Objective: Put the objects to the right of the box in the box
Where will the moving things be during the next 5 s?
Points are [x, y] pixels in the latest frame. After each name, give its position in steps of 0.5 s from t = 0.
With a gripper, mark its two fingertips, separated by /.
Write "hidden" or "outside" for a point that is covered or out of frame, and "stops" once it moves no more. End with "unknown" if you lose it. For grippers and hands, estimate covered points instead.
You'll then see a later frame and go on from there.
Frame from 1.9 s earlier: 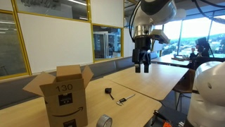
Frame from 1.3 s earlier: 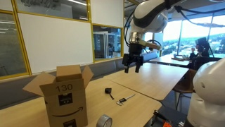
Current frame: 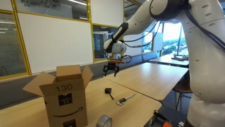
black tape measure: [108, 91] [108, 91] [108, 91] [108, 91] [108, 91] [109, 91] [109, 91] [109, 88] [106, 79] [102, 65] [97, 59]
gripper: [115, 76]/[106, 76] [111, 80]/[103, 79] [111, 84]/[103, 83] [112, 87]/[105, 87] [112, 90]/[104, 89] [113, 90]/[105, 90] [113, 91]/[106, 90] [113, 90]/[106, 90] [110, 79]/[104, 78] [105, 68]/[99, 66] [100, 61]/[94, 59]

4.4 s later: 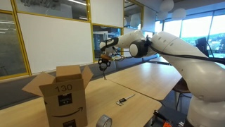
black tape measure: [103, 67] [98, 60] [93, 56] [86, 54] [76, 58] [72, 62] hidden hidden hidden hidden hidden
gripper: [106, 69]/[100, 68] [101, 62]/[95, 60] [96, 57]/[89, 55] [91, 54]/[83, 54] [80, 57]/[70, 56] [77, 67]/[67, 67] [80, 74]/[68, 74] [85, 71]/[73, 72] [94, 66]/[82, 67] [110, 68]/[98, 69] [117, 77]/[106, 76]

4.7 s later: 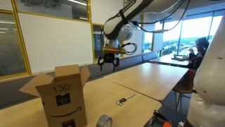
gripper: [113, 71]/[102, 71] [117, 80]/[107, 78] [119, 88]/[110, 84] [121, 94]/[114, 88] [125, 97]/[119, 92] [127, 96]/[120, 92] [126, 98]/[119, 94] [125, 101]/[118, 97] [125, 102]/[118, 98] [123, 102]/[119, 99] [122, 101]/[120, 100]

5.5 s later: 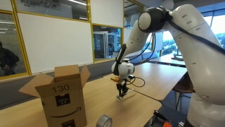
digital caliper: [124, 94] [118, 83] [112, 71] [104, 64] [94, 61] [83, 62] [73, 66] [68, 73] hidden hidden hidden
gripper: [123, 96]/[120, 95] [122, 83]/[119, 82] [114, 70]/[111, 69] [106, 63]/[102, 61] [96, 58]/[92, 57] [86, 59]/[81, 59] [75, 64]/[70, 63] [69, 72]/[64, 72] [71, 79]/[63, 78] [75, 77]/[62, 75] [80, 68]/[67, 67]

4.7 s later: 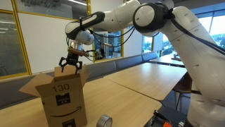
gripper: [76, 74]/[63, 73] [82, 68]/[70, 67] [91, 73]/[79, 72] [102, 69]/[89, 68] [104, 78]/[90, 77] [105, 88]/[90, 87] [105, 98]/[92, 95] [107, 108]/[94, 103] [108, 114]/[96, 110] [108, 120]/[97, 114] [108, 123]/[97, 117]

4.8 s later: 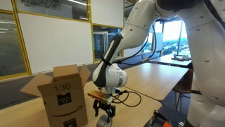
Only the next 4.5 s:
silver duct tape roll: [104, 122] [104, 121] [104, 120] [109, 110] [115, 93] [111, 70] [100, 54] [86, 50] [73, 55] [67, 65]
gripper: [108, 122]/[97, 116] [107, 125]/[97, 119] [105, 125]/[98, 122] [109, 113]/[103, 109] [117, 97]/[111, 94] [114, 72]/[108, 70] [102, 53]/[95, 51] [90, 51]/[82, 49] [77, 56]/[69, 55] [70, 66]/[62, 64]

